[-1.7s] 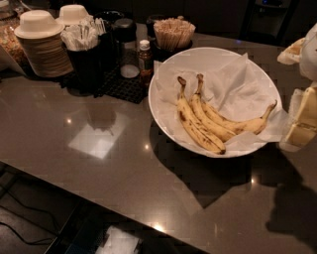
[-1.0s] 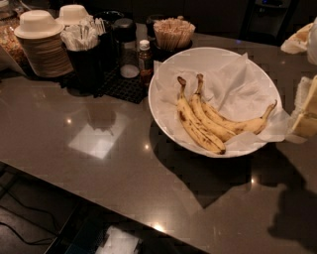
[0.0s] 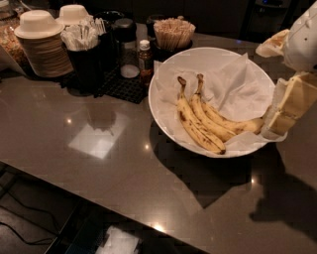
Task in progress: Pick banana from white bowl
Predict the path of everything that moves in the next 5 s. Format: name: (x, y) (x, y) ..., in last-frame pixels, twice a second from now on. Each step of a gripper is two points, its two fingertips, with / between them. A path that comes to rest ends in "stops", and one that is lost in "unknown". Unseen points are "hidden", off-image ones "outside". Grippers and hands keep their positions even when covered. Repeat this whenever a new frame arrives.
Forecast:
white robot gripper with padded fingers: (257, 52)/(268, 137) (258, 56)/(264, 133) (255, 70)/(258, 124) (251, 85)/(252, 112) (257, 78)/(258, 116) (263, 75)/(263, 124) (262, 81)/(262, 125) (256, 91)/(256, 125) (247, 101)/(249, 131) (242, 108)/(245, 134) (241, 112)/(245, 135)

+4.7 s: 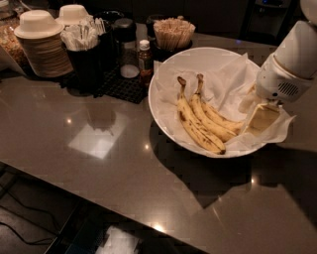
spotted yellow banana: (238, 124) (238, 124) (238, 124) (238, 124) (239, 126) (239, 125) (238, 124) (231, 120) (222, 111) (225, 99) (230, 87)
white paper liner: (224, 105) (224, 105) (225, 106) (225, 106) (227, 106) (227, 106) (228, 106) (226, 104) (232, 109) stops
white robot gripper with padded fingers: (240, 110)/(243, 135) (242, 113)/(246, 135) (244, 116)/(248, 134) (245, 119)/(250, 134) (245, 122)/(248, 135) (245, 121)/(246, 135) (244, 117)/(244, 134) (238, 111)/(238, 130) (231, 102)/(234, 122) (234, 92)/(239, 111) (240, 79)/(246, 99)

